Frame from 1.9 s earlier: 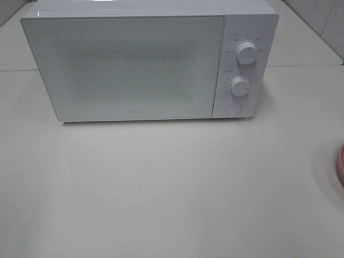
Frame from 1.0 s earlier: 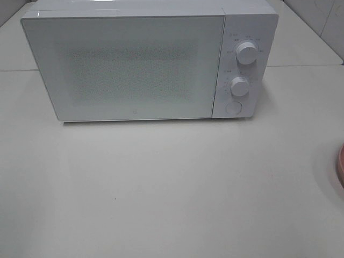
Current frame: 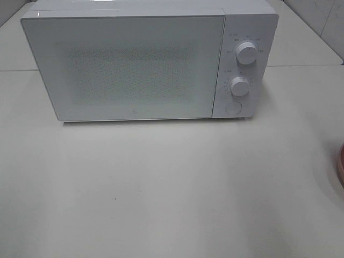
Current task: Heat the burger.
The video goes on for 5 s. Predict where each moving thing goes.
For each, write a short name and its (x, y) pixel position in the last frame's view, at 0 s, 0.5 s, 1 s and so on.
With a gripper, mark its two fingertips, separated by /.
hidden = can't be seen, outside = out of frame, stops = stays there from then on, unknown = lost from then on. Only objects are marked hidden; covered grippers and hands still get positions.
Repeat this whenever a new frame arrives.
black robot gripper: outside (300, 75)/(304, 70) (281, 101)/(284, 97) (262, 117)/(263, 114) (238, 114)/(239, 112) (232, 112)/(233, 109) (231, 110)/(233, 107) (232, 109)/(233, 106) (229, 109)/(231, 106) stops

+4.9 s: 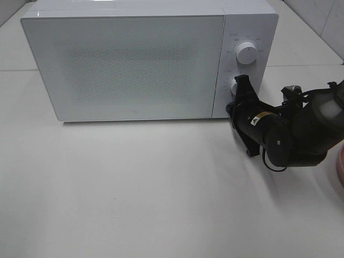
white microwave door: (129, 69) (129, 69) (115, 90) (100, 109) (80, 121) stops
black robot gripper: (227, 109)/(228, 106) (227, 109)/(228, 106) (227, 109)/(228, 106) (226, 109)/(228, 106) (227, 109)/(229, 106) (228, 109)/(230, 106) (231, 109)/(233, 107) (242, 113)/(244, 110) (261, 129)/(263, 127) (260, 151)/(268, 150) (270, 154)/(288, 151)

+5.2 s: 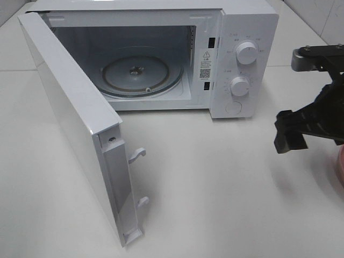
pink plate: (343, 169) (343, 169) (343, 169) (343, 169) (343, 169) (343, 169) (343, 169) (343, 169) (343, 169) (334, 170) (317, 175)
black robot gripper: (279, 152)/(302, 147) (323, 176)/(337, 165) (327, 185)/(343, 171) (327, 193)/(343, 177) (329, 197)/(343, 180) (338, 194)/(343, 182) (343, 191)/(343, 183) (343, 191)/(343, 184) (343, 192)/(343, 185) (336, 199)/(337, 191) (324, 205)/(325, 197)

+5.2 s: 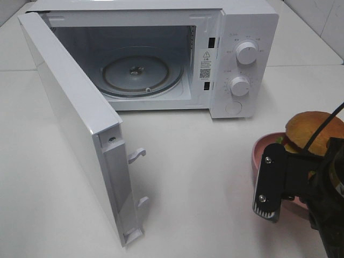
pink plate: (311, 176) (286, 173) (242, 167) (205, 141) (175, 124) (156, 114) (152, 105) (153, 98) (147, 93) (140, 87) (132, 82)
burger: (314, 145) (282, 141) (230, 134) (195, 111) (165, 94) (141, 87) (137, 80) (140, 73) (136, 68) (128, 63) (121, 59)
black robot gripper: (319, 207)/(320, 199) (309, 201)/(310, 192) (278, 185)/(280, 177) (247, 155)/(249, 147) (216, 134)/(219, 127) (191, 123)/(194, 116) (185, 112)/(188, 105) (187, 105)/(190, 97) (179, 98)/(182, 91) (168, 93)/(171, 86) (157, 87)/(159, 81)

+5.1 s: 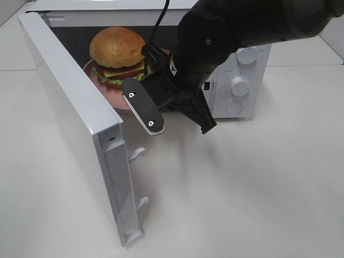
pink plate: (131, 81) (123, 75) (125, 72) (130, 70) (130, 69) (135, 69) (132, 69) (129, 69) (126, 69) stops
burger: (119, 58) (113, 53) (118, 50) (124, 50) (124, 49) (128, 51) (125, 51) (123, 51) (120, 51) stops
black robot gripper: (155, 86)/(157, 80) (143, 80)/(145, 74) (144, 78)/(146, 71) (147, 76)/(149, 70) (141, 75)/(144, 69) (145, 76)/(147, 69) (142, 76)/(144, 69) (139, 76)/(141, 69) (137, 76)/(139, 69) (135, 78)/(137, 67) (137, 81)/(137, 63)

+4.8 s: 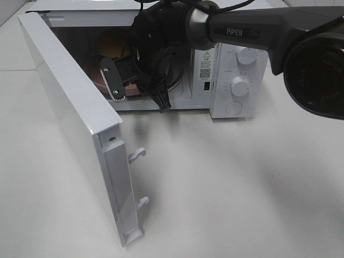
black robot gripper: (135, 80)/(137, 64) (140, 82)/(139, 61) (144, 84)/(144, 63) (148, 88)/(148, 66) (153, 91)/(153, 69) (158, 94)/(158, 72) (169, 102)/(168, 80) (192, 111)/(193, 89) (238, 126)/(241, 104) (292, 140)/(296, 115) (334, 143)/(335, 115)

